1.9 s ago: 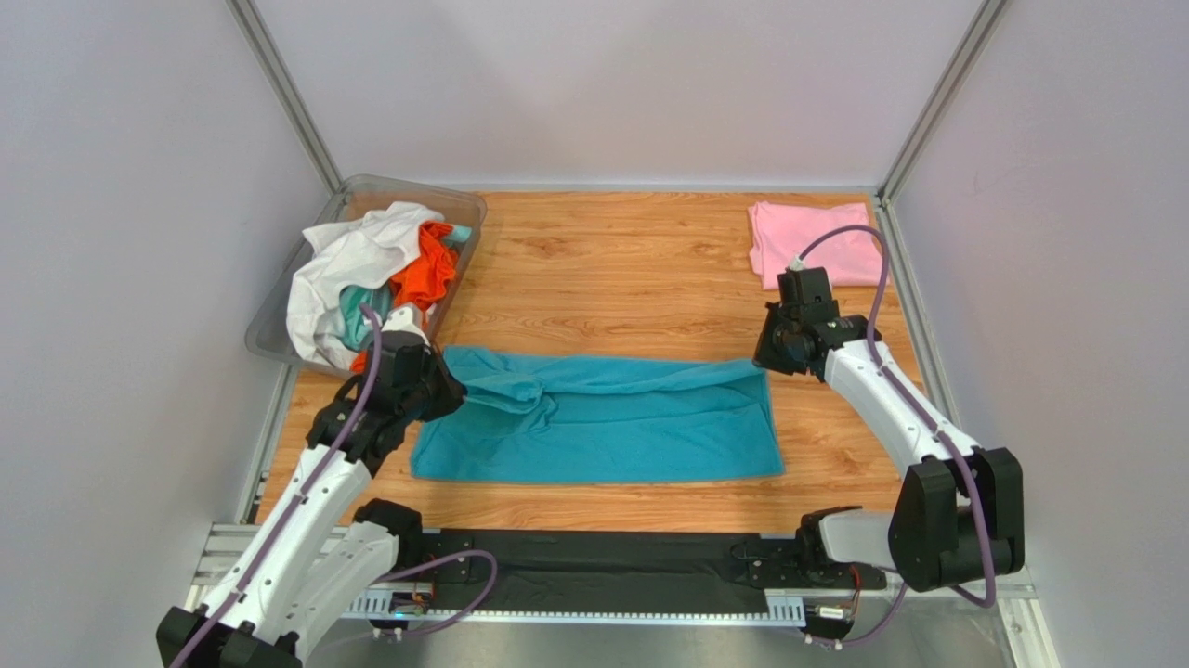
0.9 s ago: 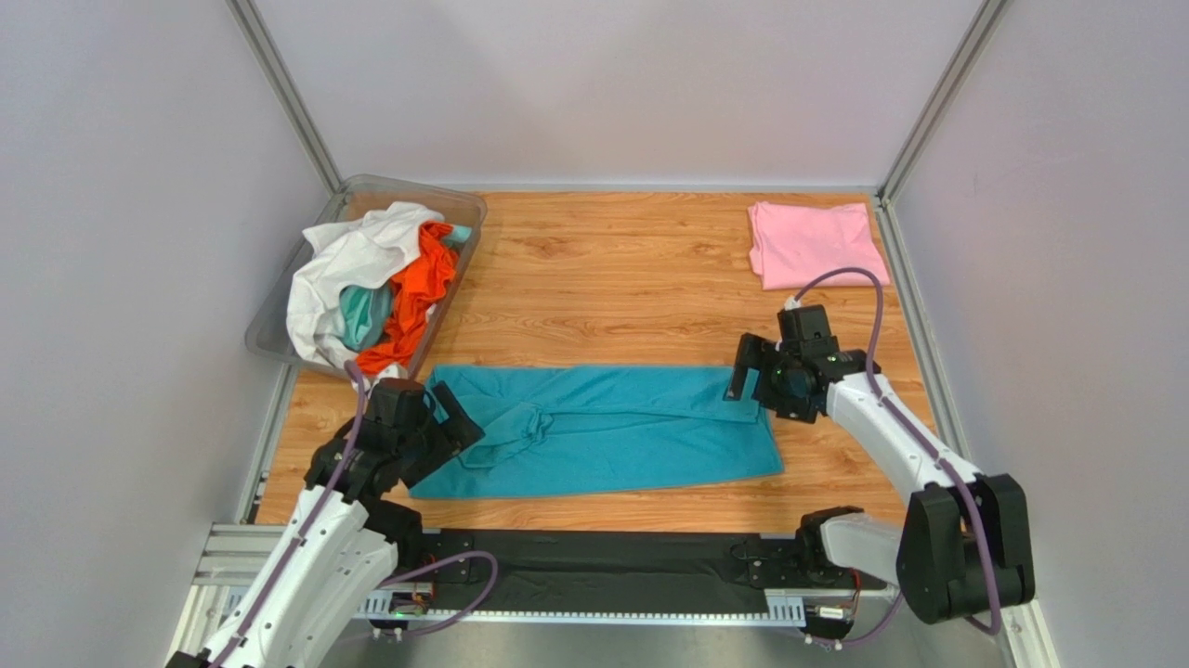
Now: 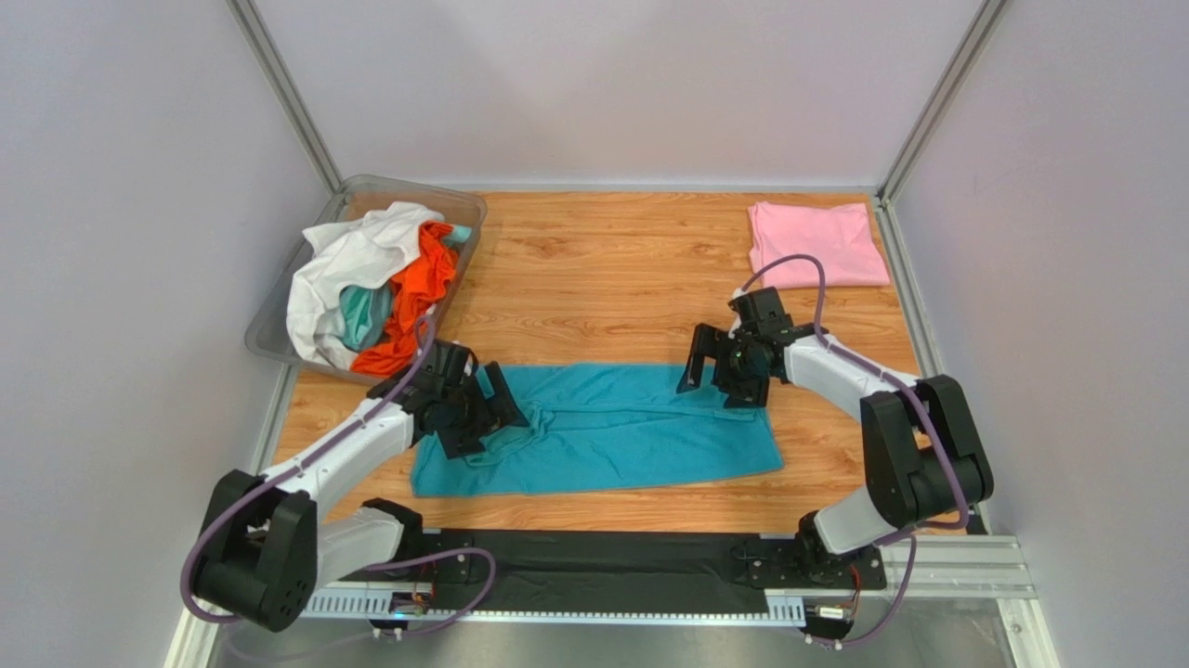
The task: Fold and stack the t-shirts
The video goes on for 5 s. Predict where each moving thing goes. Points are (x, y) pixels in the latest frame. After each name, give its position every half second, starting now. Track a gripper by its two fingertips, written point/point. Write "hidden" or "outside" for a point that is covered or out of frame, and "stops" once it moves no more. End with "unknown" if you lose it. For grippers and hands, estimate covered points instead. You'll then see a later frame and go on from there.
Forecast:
teal t-shirt: (596, 427) (617, 397) (622, 399) (622, 399) (622, 399) (622, 399) (628, 397) (635, 376) stops
robot's left gripper: (484, 448)/(525, 424) (541, 337)/(580, 315) (586, 292)/(624, 274) (581, 288)/(621, 276) (533, 290)/(581, 282) (483, 461)/(527, 451) (489, 475)/(532, 464) (498, 477)/(540, 467) (534, 497)/(575, 498) (573, 512)/(600, 514) (576, 516)/(576, 516)
robot's right gripper: (679, 389)/(723, 403) (647, 454)/(692, 459) (609, 527)/(652, 515) (598, 508)/(639, 491) (619, 455)/(668, 438) (581, 334)/(631, 325) (593, 316)/(639, 308) (609, 296)/(655, 292) (648, 324)/(702, 326) (688, 435)/(741, 442) (669, 496)/(721, 493)

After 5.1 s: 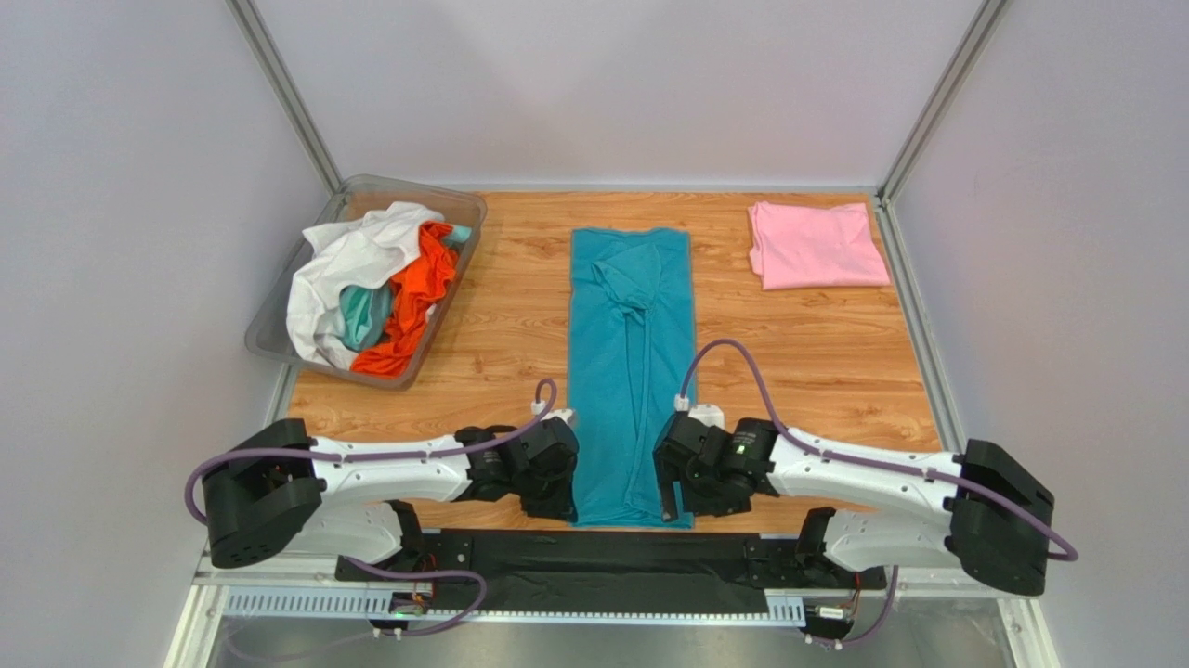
teal t-shirt: (632, 377) (630, 379) (628, 380) (626, 373) (628, 335) (630, 325) stops
robot's left gripper: (575, 517)/(575, 517) (573, 517)/(573, 517) (565, 519)/(565, 519) (567, 492)/(567, 492) (578, 385)/(578, 385) (582, 335)/(582, 335) (577, 333)/(577, 333) (555, 322)/(598, 317) (526, 363)/(570, 357) (539, 414)/(567, 407) (564, 409)/(569, 407)
robot's right gripper: (666, 517)/(714, 512) (680, 526)/(696, 525) (696, 526)/(696, 526) (683, 490)/(683, 490) (681, 387)/(681, 387) (691, 338)/(691, 338) (677, 329)/(677, 329) (668, 326)/(694, 327) (661, 362)/(709, 367) (664, 394)/(708, 405) (663, 395)/(707, 406)

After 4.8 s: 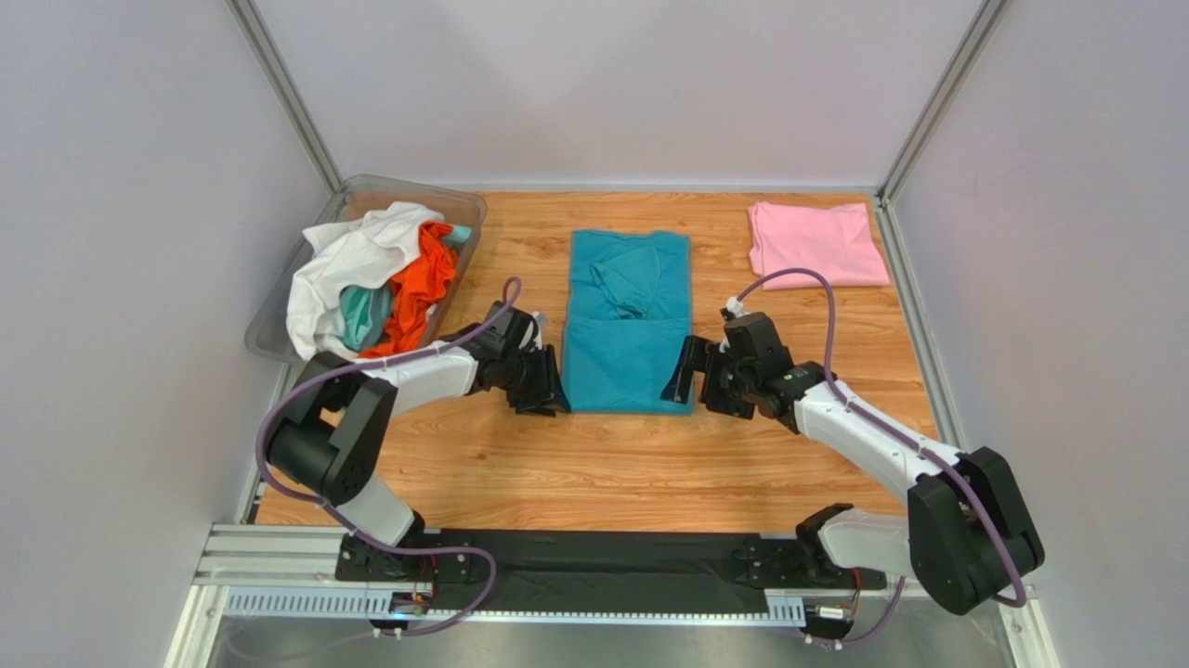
teal t-shirt: (628, 323) (627, 323) (626, 324) (624, 354) (617, 424) (612, 432) (624, 424) (631, 414) (638, 403) stops
robot's left gripper: (555, 413)/(571, 409) (568, 407)/(568, 407) (566, 408)/(566, 408) (552, 420)/(552, 420) (523, 444)/(523, 444) (522, 431)/(522, 431) (544, 387)/(544, 387) (575, 356)/(575, 356) (592, 348)/(593, 348) (572, 336)/(618, 332) (558, 361)/(603, 358)
robot's right gripper: (663, 394)/(708, 405) (667, 405)/(704, 413) (675, 407)/(689, 409) (673, 431)/(673, 431) (655, 512)/(655, 512) (654, 513)/(654, 513) (673, 460)/(673, 460) (688, 430)/(688, 430) (696, 406)/(698, 409) (693, 365)/(726, 393) (655, 401)/(693, 413)

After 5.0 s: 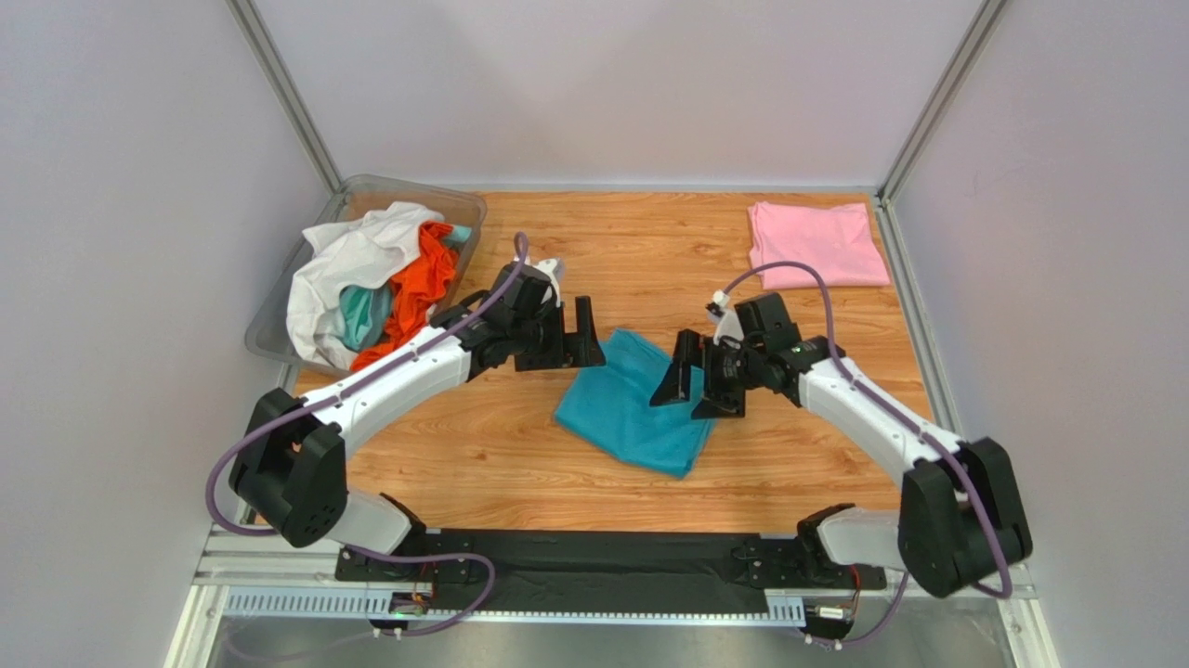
teal t-shirt: (643, 403) (645, 401) (650, 393) (650, 390) (652, 393) (652, 395) (652, 395) (652, 395) (649, 395) (645, 385) (673, 344)
robot's left gripper: (558, 364)/(603, 360) (568, 369)/(612, 365) (583, 367)/(627, 364) (589, 385)/(630, 383) (592, 407)/(633, 403) (582, 413)/(625, 411) (474, 378)/(526, 372) (428, 407)/(481, 392) (425, 407)/(478, 392) (421, 409)/(474, 393) (411, 413)/(465, 395)
robot's right gripper: (653, 401)/(691, 413) (662, 375)/(702, 392) (670, 360)/(712, 373) (641, 412)/(675, 418) (656, 433)/(692, 447) (681, 397)/(725, 404) (728, 373)/(780, 387) (694, 393)/(741, 406) (677, 398)/(718, 406) (687, 387)/(695, 388) (707, 317)/(709, 316)

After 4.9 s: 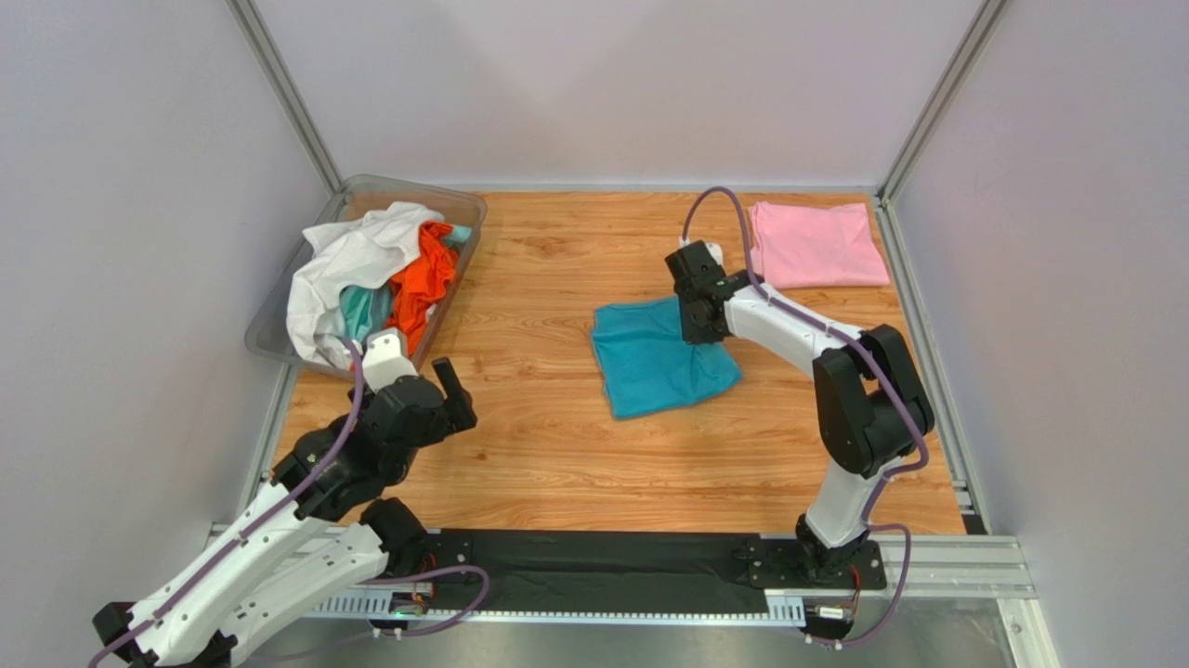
teal t-shirt: (663, 356) (720, 287) (761, 245) (776, 216) (790, 212) (801, 222) (809, 236) (816, 239) stops
robot's right gripper: (702, 338)/(705, 338) (748, 265)/(750, 265) (791, 222)/(793, 222) (801, 195)/(804, 195) (812, 192)/(814, 192) (836, 199)/(839, 198) (854, 219)/(869, 219) (840, 221)/(891, 224) (836, 222)/(889, 239) (793, 312)/(846, 333) (777, 370)/(829, 393)

